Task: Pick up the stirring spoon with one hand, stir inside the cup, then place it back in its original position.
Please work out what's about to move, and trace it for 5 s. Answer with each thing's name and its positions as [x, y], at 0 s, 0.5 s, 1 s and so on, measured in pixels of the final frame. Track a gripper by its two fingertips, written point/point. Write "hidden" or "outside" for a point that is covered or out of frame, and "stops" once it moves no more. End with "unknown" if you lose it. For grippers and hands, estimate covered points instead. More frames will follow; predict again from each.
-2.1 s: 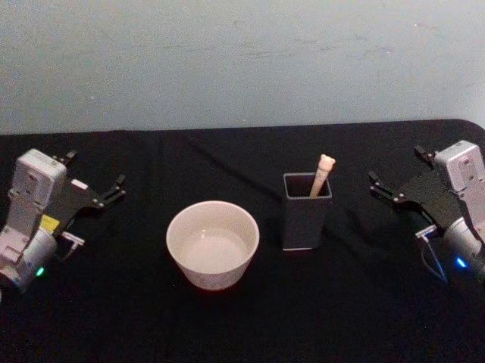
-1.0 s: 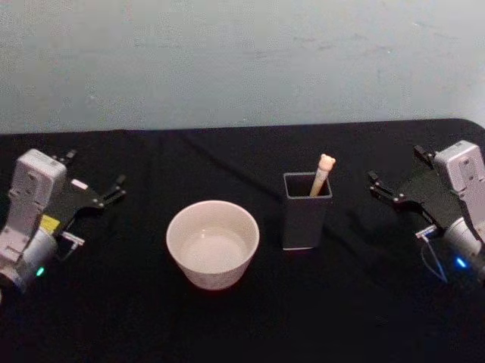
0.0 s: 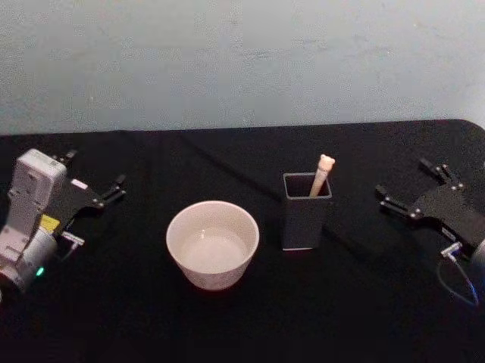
metal spoon with cream bear handle: [312, 200] [312, 200] [312, 200] [312, 200] [312, 200] [312, 200] [312, 200] [313, 200] [314, 200] [314, 196] [313, 180]
robot's right gripper: [380, 191]/[422, 166] [344, 197]/[381, 169] [321, 179]/[356, 155] [310, 177]/[343, 154] [308, 178]/[341, 156] [308, 178]/[341, 155] [312, 174]/[336, 158] [321, 169]/[330, 163] [322, 169]/[329, 164] [322, 167]/[330, 162] [329, 143]/[337, 138]

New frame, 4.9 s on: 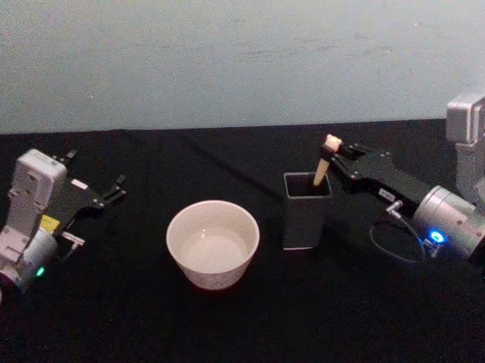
metal spoon with cream bear handle: [317, 183] [297, 169] [277, 156] [254, 166] [230, 204] [219, 218] [219, 208] [220, 199] [215, 200] [207, 208] [199, 216]
robot's right gripper: [327, 148]/[335, 144] [339, 104]/[347, 100] [310, 90]/[318, 85] [258, 133]/[265, 126] [231, 175]/[238, 166] [208, 195]/[214, 186] [192, 190]/[198, 181] [209, 165]/[216, 158] [225, 173]/[231, 166] [214, 197]/[220, 189] [196, 187]/[202, 179]

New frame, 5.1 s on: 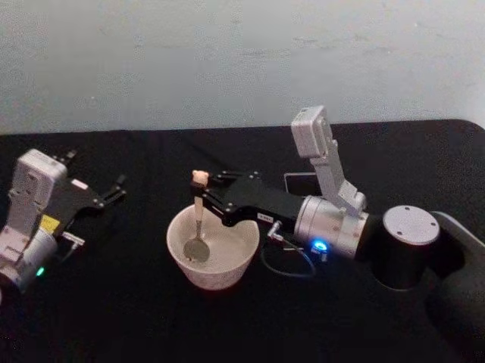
metal spoon with cream bear handle: [198, 218] [203, 221] [209, 224] [211, 223] [202, 209] [222, 205] [223, 222] [221, 223] [225, 211] [229, 201] [233, 194]
robot's right gripper: [196, 185]/[203, 178] [216, 174]/[223, 168] [227, 188]/[233, 181] [211, 196]/[218, 188] [204, 179]/[210, 172] [228, 172]/[235, 165] [230, 196]/[236, 188] [207, 197]/[213, 189] [219, 175]/[226, 168] [230, 188]/[237, 181] [226, 184]/[233, 177]

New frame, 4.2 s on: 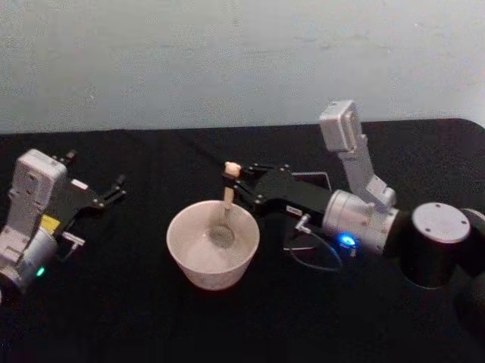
metal spoon with cream bear handle: [227, 206] [230, 198] [234, 191] [238, 184] [273, 169] [308, 154] [328, 149] [325, 159] [319, 176] [316, 188] [314, 197]
robot's right gripper: [228, 177]/[235, 170] [227, 191]/[234, 183] [228, 180]/[235, 173] [246, 152]/[254, 147] [278, 112]/[286, 108] [322, 96]/[331, 92] [348, 112]/[357, 108] [339, 126]/[347, 123] [331, 144]/[339, 140] [326, 159]/[334, 156] [323, 167]/[331, 164]

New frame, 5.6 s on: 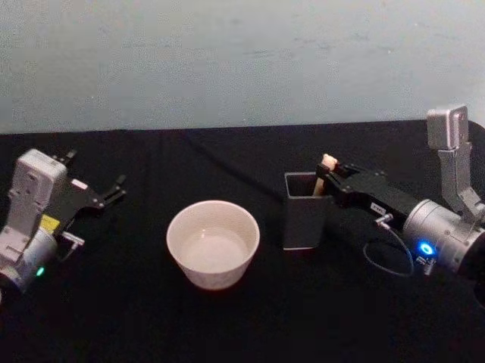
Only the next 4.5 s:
robot's right gripper: [323, 169]/[331, 166] [323, 169]/[331, 165] [318, 170]/[334, 163] [310, 173]/[342, 160] [309, 154]/[348, 138] [347, 113]/[396, 102] [349, 172]/[393, 164] stops

